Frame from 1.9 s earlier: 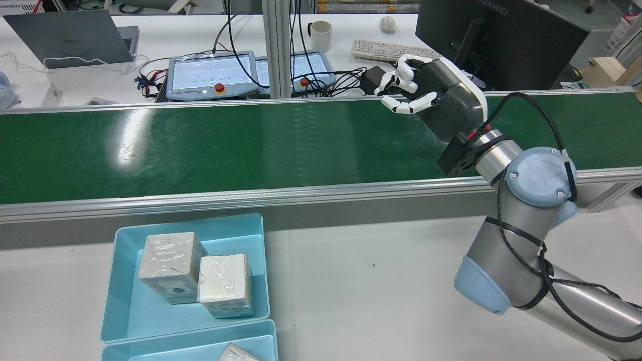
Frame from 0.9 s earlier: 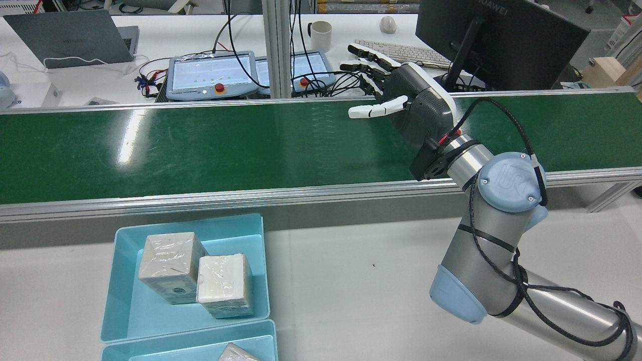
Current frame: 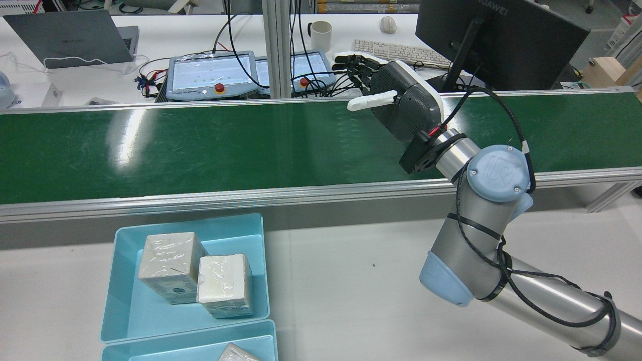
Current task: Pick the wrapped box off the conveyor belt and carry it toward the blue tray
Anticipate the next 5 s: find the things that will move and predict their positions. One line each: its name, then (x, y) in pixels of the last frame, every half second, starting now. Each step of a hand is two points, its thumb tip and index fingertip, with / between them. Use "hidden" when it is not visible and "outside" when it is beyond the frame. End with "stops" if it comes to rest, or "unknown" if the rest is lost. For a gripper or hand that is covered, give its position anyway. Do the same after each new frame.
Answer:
tall white plastic-wrapped box: hidden hidden hidden hidden (2, 154) (5, 154) (10, 150) (16, 145) (20, 142) (29, 137) (37, 134)
five-fingered robot hand: (348, 106)/(333, 59) (354, 106)/(351, 52) (352, 106)/(346, 56) (351, 106)/(343, 57) (350, 107)/(341, 57) (349, 107)/(339, 58) (348, 109)/(337, 60) (347, 113)/(335, 62) (347, 114)/(334, 63) (343, 115)/(331, 66) (340, 115)/(329, 68)

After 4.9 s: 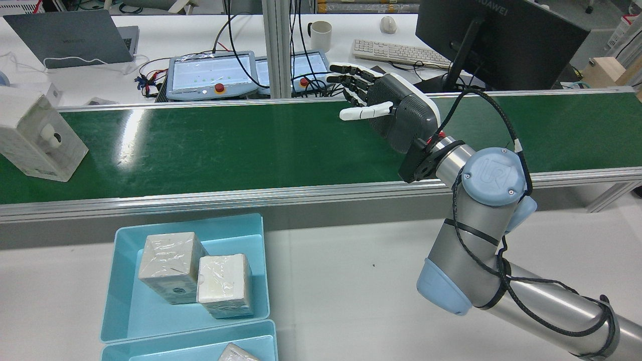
tall white plastic-wrapped box: (34, 134) (47, 132) (60, 132) (76, 131) (102, 130) (115, 129) (129, 129) (144, 128) (159, 127) (181, 127) (190, 126)
five-fingered robot hand: (340, 115)/(329, 67) (339, 115)/(331, 70) (347, 108)/(340, 59) (352, 103)/(346, 51) (351, 106)/(345, 55) (352, 115)/(346, 65) (348, 122)/(340, 70) (350, 123)/(340, 68) (354, 113)/(343, 59) (351, 110)/(342, 61) (350, 108)/(342, 66)

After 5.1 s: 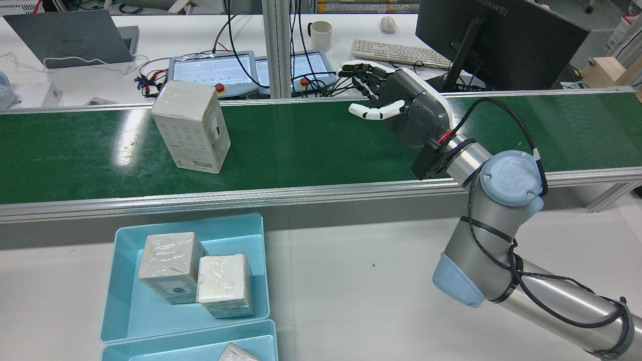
tall white plastic-wrapped box: (191, 126) (213, 125) (222, 125) (251, 123) (264, 123) (275, 123) (290, 122) (299, 125) (293, 130) (263, 165) (219, 220)
five-fingered robot hand: (350, 107)/(342, 67) (356, 108)/(356, 84) (350, 127)/(339, 78) (340, 133)/(331, 75) (340, 137)/(330, 81) (329, 142)/(319, 86) (311, 145)/(309, 92) (295, 144)/(304, 95) (293, 150)/(293, 91) (268, 189)/(262, 118) (224, 244)/(222, 167)

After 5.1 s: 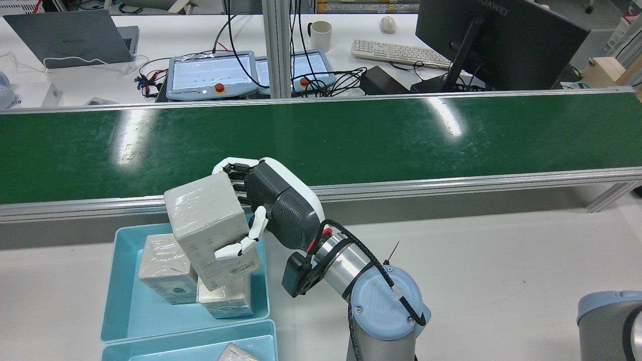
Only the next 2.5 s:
tall white plastic-wrapped box: (211, 231) (172, 250) (177, 251) (187, 257) (195, 267) (195, 267)
five-fingered robot hand: (216, 255)/(214, 176) (185, 281)/(167, 185) (165, 279)/(154, 179) (164, 267)/(154, 166) (197, 230)/(185, 140) (242, 194)/(231, 120)

